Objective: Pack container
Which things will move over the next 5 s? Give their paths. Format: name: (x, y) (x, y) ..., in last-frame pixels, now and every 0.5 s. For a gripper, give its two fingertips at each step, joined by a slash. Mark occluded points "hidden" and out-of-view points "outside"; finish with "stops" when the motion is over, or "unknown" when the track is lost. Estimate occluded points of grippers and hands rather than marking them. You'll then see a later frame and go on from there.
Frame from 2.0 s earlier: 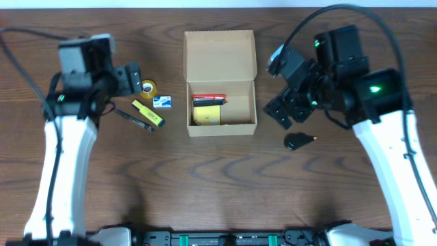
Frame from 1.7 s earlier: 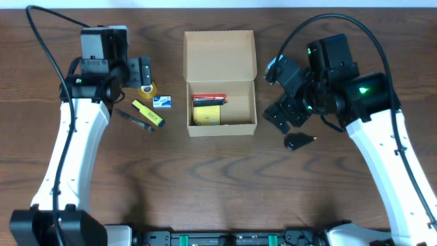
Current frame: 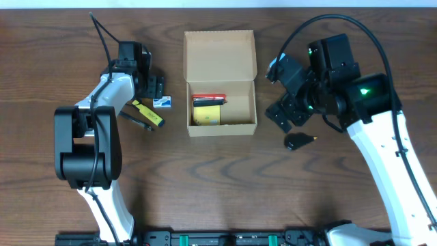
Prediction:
yellow tape roll: hidden hidden hidden (153, 40) (185, 51) (223, 70) hidden (242, 90) stops
robot's left gripper: (131, 87)/(158, 90) (136, 87)/(153, 89) (137, 87)/(152, 89) (132, 45)/(149, 51) (175, 46)/(188, 56) (218, 67)/(230, 76) (228, 86)/(239, 96) (236, 93)/(246, 104) stops

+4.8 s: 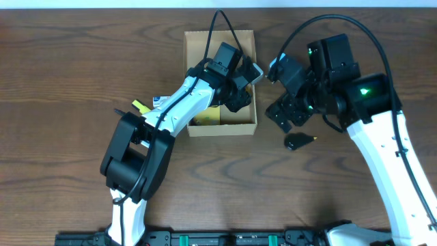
yellow tape roll: (242, 91) (242, 93) (242, 94) (242, 99) (241, 103) stops
robot's left gripper: (239, 91)/(248, 102) (240, 94)/(249, 105) (240, 93)/(250, 106) (239, 92)/(251, 107) (236, 94)/(241, 98) (212, 46)/(212, 47) (173, 52)/(174, 52) (146, 51)/(146, 51) (160, 73)/(160, 73) (150, 97)/(149, 92) (163, 108)/(159, 89)

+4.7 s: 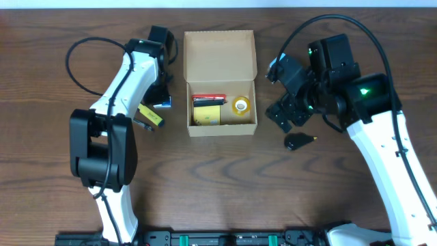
small blue and white box: (162, 102) hidden hidden hidden (162, 102) (162, 102) (162, 102) (163, 103) (164, 106) (163, 105) (165, 80)
robot's left gripper: (155, 101)/(154, 95) (165, 114)/(160, 88) (160, 113)/(155, 86) (163, 115)/(158, 88) (156, 110)/(151, 88) (159, 109)/(156, 89) (166, 108)/(163, 93) (169, 109)/(167, 99) (170, 109)/(168, 102) (168, 107)/(166, 101) (165, 85)/(164, 79)

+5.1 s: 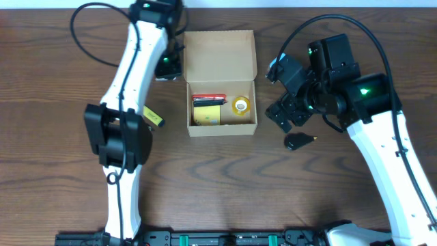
small blue and white box: (166, 75) hidden hidden hidden hidden hidden hidden hidden (236, 89) (241, 97) (241, 104)
robot's left gripper: (170, 78)/(169, 72) (215, 81)/(215, 74) (220, 85)/(220, 76) (219, 83)/(219, 75) (215, 95)/(216, 86) (212, 95)/(213, 88) (220, 89)/(221, 82) (228, 94)/(228, 86) (237, 95)/(237, 87) (243, 104)/(244, 97) (243, 110)/(244, 103)

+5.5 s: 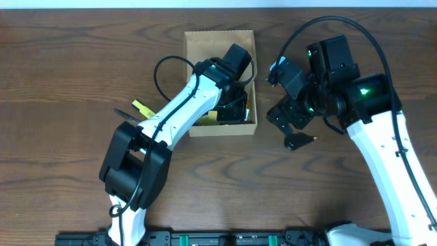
robot's left gripper: (242, 119)/(243, 112) (243, 116)/(244, 107) (244, 118)/(245, 109) (245, 119)/(246, 108) (238, 117)/(239, 107) (203, 116)/(204, 105) (163, 109)/(164, 97) (121, 121)/(125, 106) (84, 95)/(103, 79) (101, 81)/(130, 75) (102, 69)/(137, 66)
robot's right gripper: (268, 118)/(294, 91) (268, 118)/(294, 91) (268, 118)/(294, 91) (268, 118)/(294, 91) (268, 118)/(294, 91) (268, 118)/(294, 91) (271, 127)/(297, 100) (271, 127)/(297, 100) (271, 127)/(297, 100) (271, 127)/(297, 100) (268, 116)/(294, 89)

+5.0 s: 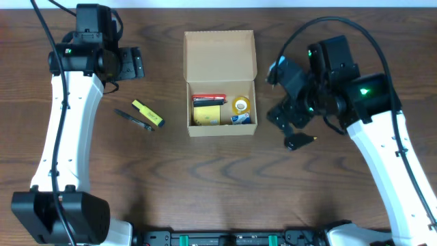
robot's left gripper: (102, 69)/(137, 66) (111, 68)/(147, 69) (112, 68)/(148, 69) (112, 69)/(148, 70) (112, 68)/(148, 70) (112, 67)/(148, 69) (112, 67)/(148, 69) (112, 67)/(148, 69) (112, 63)/(148, 65) (112, 58)/(148, 60) (112, 57)/(147, 61)
robot's right gripper: (268, 116)/(294, 89) (261, 110)/(285, 82) (265, 98)/(297, 103) (281, 115)/(306, 138) (281, 128)/(301, 150) (283, 135)/(301, 155) (288, 135)/(300, 148) (290, 137)/(299, 147) (285, 73)/(299, 78) (223, 91)/(231, 78) (223, 113)/(223, 99)

